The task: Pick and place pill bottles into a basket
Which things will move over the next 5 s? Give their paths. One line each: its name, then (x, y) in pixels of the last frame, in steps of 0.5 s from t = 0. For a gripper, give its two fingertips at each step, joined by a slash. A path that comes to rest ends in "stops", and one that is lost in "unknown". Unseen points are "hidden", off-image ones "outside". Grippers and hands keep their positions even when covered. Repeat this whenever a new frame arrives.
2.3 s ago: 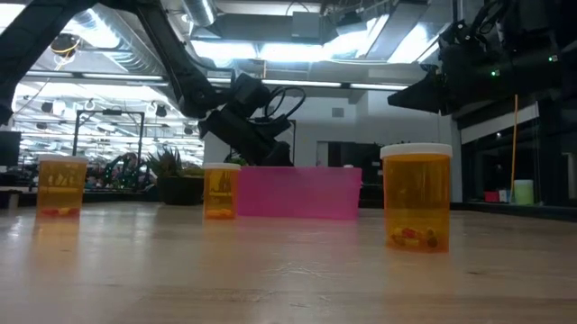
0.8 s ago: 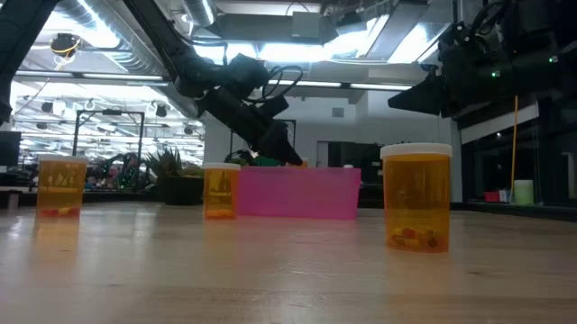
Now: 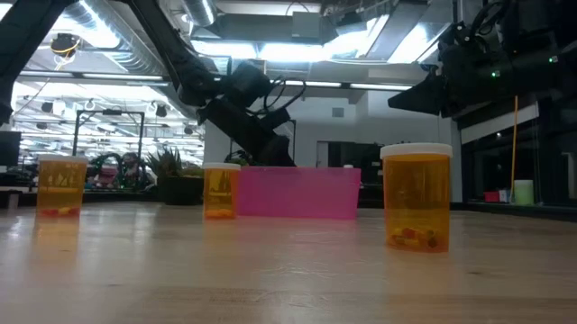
robot's left gripper: (292, 172)/(299, 175) (292, 176)/(299, 180) (291, 176)/(300, 181) (293, 175)/(301, 179) (297, 160)/(305, 163) (281, 95)/(283, 95) (227, 78)/(227, 78) (205, 73)/(205, 73) (205, 69)/(205, 69) (207, 60)/(207, 60) (207, 60)/(207, 60)
robot's right gripper: (388, 103)/(388, 104) (388, 103)/(388, 104) (388, 103)/(388, 104) (388, 103)/(388, 104) (388, 106)/(389, 107) (389, 111)/(390, 111) (392, 122)/(392, 123) (406, 123)/(404, 124) (447, 119)/(446, 119) (468, 123)/(467, 123) (461, 134)/(461, 134)

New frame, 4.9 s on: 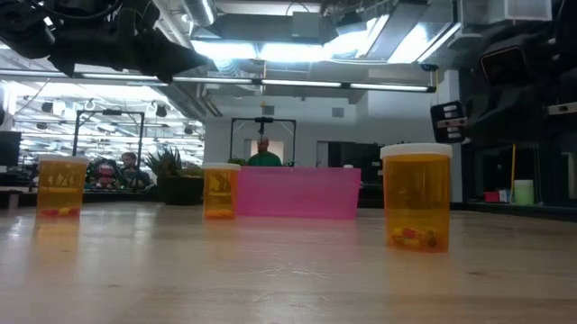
amber pill bottle: (417, 197) (417, 197) (417, 197) (417, 197) (417, 197) (417, 197) (417, 197) (417, 198) (417, 194) (415, 185) (414, 176)
robot's right gripper: (467, 132)/(467, 132) (447, 133)/(444, 133) (456, 126)/(437, 131) (469, 121)/(425, 129) (463, 151)/(413, 158) (472, 164)/(410, 178) (459, 192)/(392, 202) (446, 181)/(379, 194) (446, 180)/(378, 191) (446, 179)/(385, 189) (440, 169)/(383, 181)

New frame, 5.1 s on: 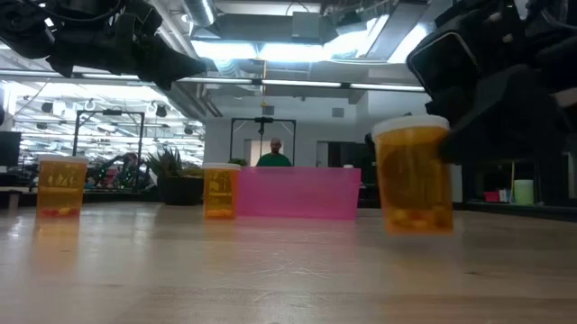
amber pill bottle: (414, 174) (385, 148) (355, 122) (331, 102) (329, 110) (325, 124) (321, 152) (320, 166) (320, 177) (320, 178) (317, 182)
robot's right gripper: (429, 159)/(375, 174) (381, 102)/(346, 120) (346, 55)/(332, 71) (328, 95)/(331, 104) (320, 97)/(328, 105) (318, 117)/(327, 123) (309, 161)/(320, 166) (315, 169)/(326, 172) (314, 172)/(325, 175) (315, 174)/(326, 176) (310, 179)/(320, 179)

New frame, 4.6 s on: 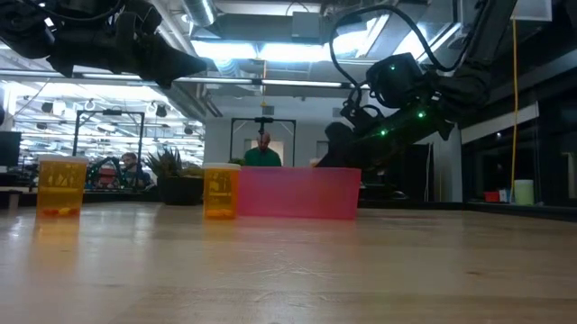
robot's left gripper: (206, 66)/(206, 66) (206, 66)/(206, 66) (206, 66)/(206, 66) (206, 66)/(206, 66) (206, 66)/(206, 66) (206, 66)/(206, 66) (206, 66)/(206, 66) (206, 66)/(206, 66) (206, 66)/(206, 66) (206, 66)/(206, 65) (203, 82)/(202, 81)
robot's right gripper: (315, 174)/(326, 176) (310, 179)/(320, 179) (311, 180)/(320, 180) (310, 179)/(319, 180) (309, 182)/(318, 183) (308, 182)/(317, 182) (307, 182)/(317, 182) (307, 183)/(320, 183) (304, 164)/(316, 165) (316, 118)/(321, 121) (363, 114)/(363, 115)

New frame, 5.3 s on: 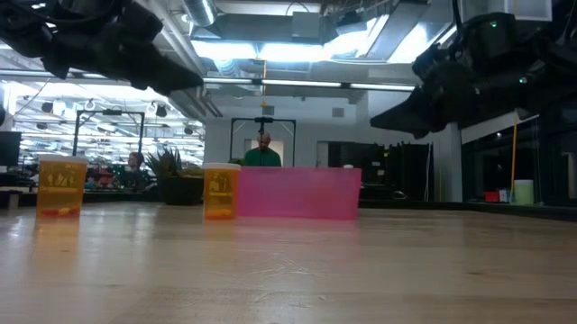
amber pill bottle: (221, 191) (221, 191) (221, 191) (221, 191) (221, 191) (221, 191) (221, 191) (221, 191) (223, 190) (225, 189) (233, 168)
robot's left gripper: (202, 82)/(198, 78) (203, 74)/(187, 65) (206, 96)/(196, 84) (198, 117)/(189, 106) (182, 113)/(174, 98) (200, 159)/(206, 156) (199, 177)/(211, 178) (215, 182)/(227, 182) (224, 183)/(234, 181) (227, 182)/(233, 180) (236, 164)/(239, 158)

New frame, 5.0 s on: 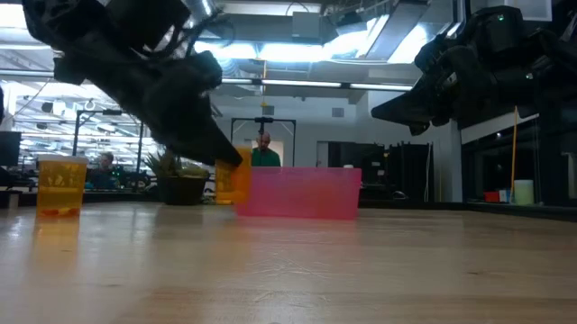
amber pill bottle: (233, 174) (237, 115) (247, 110) (267, 123) (278, 130) (282, 147) (286, 176) (287, 179) (290, 176) (290, 178) (289, 184)
robot's left gripper: (235, 168)/(239, 163) (241, 102)/(240, 90) (249, 97)/(250, 88) (272, 122)/(274, 119) (281, 125)/(285, 122) (282, 141)/(286, 139) (286, 168)/(290, 168) (287, 171)/(292, 172) (290, 168)/(295, 169) (289, 168)/(295, 169) (290, 175)/(295, 177)

